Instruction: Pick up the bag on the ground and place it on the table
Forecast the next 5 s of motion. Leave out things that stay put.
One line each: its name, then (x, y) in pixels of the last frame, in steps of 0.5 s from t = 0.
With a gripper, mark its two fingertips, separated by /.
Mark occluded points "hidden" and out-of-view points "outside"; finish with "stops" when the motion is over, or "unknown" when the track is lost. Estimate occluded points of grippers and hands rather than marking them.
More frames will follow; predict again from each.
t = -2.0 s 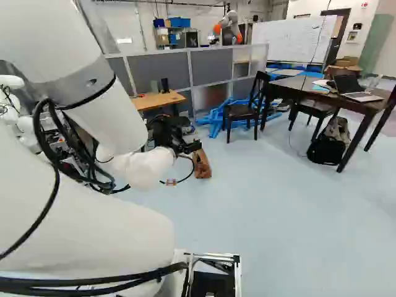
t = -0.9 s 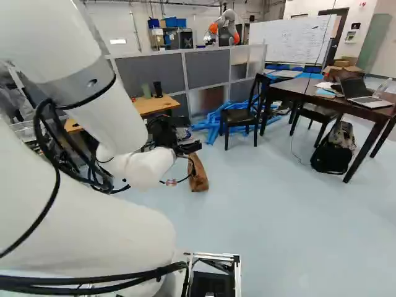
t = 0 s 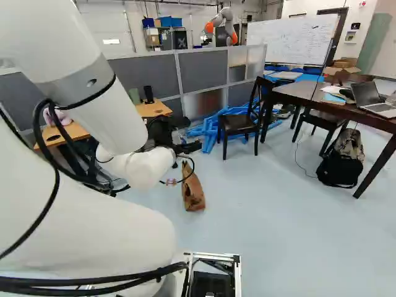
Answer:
black two-finger gripper: (186, 150)/(200, 145) (186, 148)/(200, 144) (185, 146)/(200, 142) (181, 144)/(197, 140) (177, 141)/(193, 139) (173, 139)/(191, 138) (173, 142)/(191, 140) (174, 147)/(192, 145) (175, 152)/(193, 151) (175, 159)/(194, 157) (175, 165)/(194, 163)

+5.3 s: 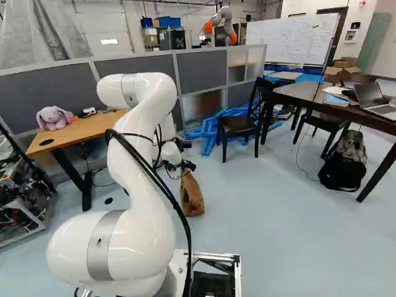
brown paper bag: (192, 193) (192, 193) (192, 193) (192, 193) (192, 193) (192, 193) (192, 193) (190, 194) (187, 194) (185, 191) (185, 188)
black two-finger gripper: (175, 169)/(195, 167) (174, 176)/(196, 173) (174, 181)/(196, 177) (173, 185)/(196, 180) (173, 187)/(196, 181) (173, 190)/(195, 183) (175, 192)/(193, 187) (179, 194)/(189, 191) (181, 194)/(186, 192) (181, 192)/(186, 191) (181, 190)/(185, 189)

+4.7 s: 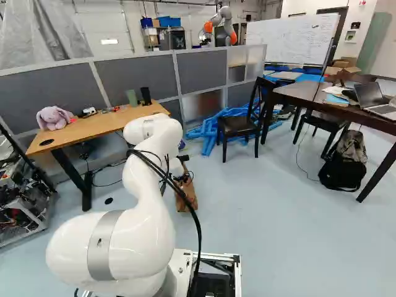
brown paper bag: (186, 190) (185, 187) (184, 184) (184, 181) (183, 177) (182, 174) (182, 172) (181, 170) (180, 169) (179, 167) (178, 165)
black two-finger gripper: (181, 191)/(186, 190) (181, 189)/(185, 188) (180, 187)/(184, 186) (180, 184)/(184, 182) (179, 180)/(184, 179) (179, 176)/(183, 175) (178, 173)/(182, 172) (177, 170)/(181, 169) (176, 166)/(180, 165) (174, 163)/(179, 161) (173, 159)/(178, 158)

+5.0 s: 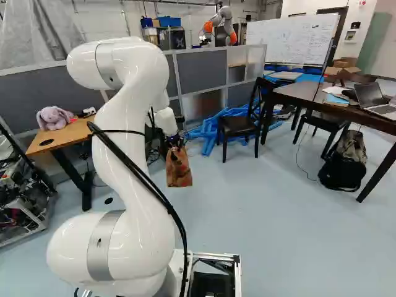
brown paper bag: (178, 165) (177, 163) (176, 160) (175, 156) (175, 152) (174, 149) (173, 148) (171, 144) (169, 140) (168, 136) (166, 131)
black two-finger gripper: (173, 159)/(178, 158) (172, 155)/(177, 154) (172, 150)/(176, 148) (171, 145)/(176, 143) (170, 140)/(175, 139) (169, 136)/(174, 134) (168, 132)/(173, 131) (166, 127)/(172, 126) (164, 122)/(170, 122) (162, 118)/(169, 117) (160, 112)/(168, 112)

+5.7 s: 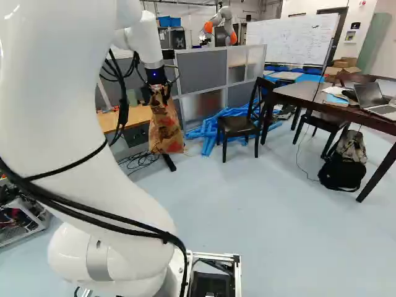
brown paper bag: (165, 124) (163, 120) (161, 116) (162, 116) (163, 116) (163, 116) (162, 116) (161, 116) (162, 116) (165, 119) (169, 123)
black two-finger gripper: (158, 105)/(166, 105) (157, 101)/(165, 101) (155, 97)/(163, 97) (155, 97)/(163, 97) (155, 97)/(163, 97) (155, 97)/(163, 97) (155, 97)/(163, 97) (155, 97)/(163, 97) (156, 97)/(164, 97) (160, 100)/(167, 100) (165, 103)/(171, 103)

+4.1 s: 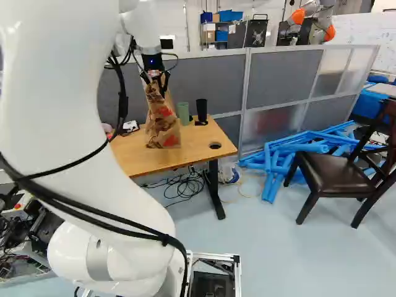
brown paper bag: (162, 116) (166, 120) (170, 123) (172, 126) (172, 126) (170, 124) (170, 124) (171, 122) (172, 120) (173, 118) (179, 112)
black two-finger gripper: (157, 97)/(164, 97) (161, 100)/(168, 100) (166, 104)/(172, 104) (166, 107)/(174, 107) (159, 109)/(181, 109) (153, 105)/(184, 104) (153, 100)/(183, 98) (153, 97)/(183, 95) (153, 94)/(182, 92) (153, 91)/(182, 88) (153, 91)/(182, 88)

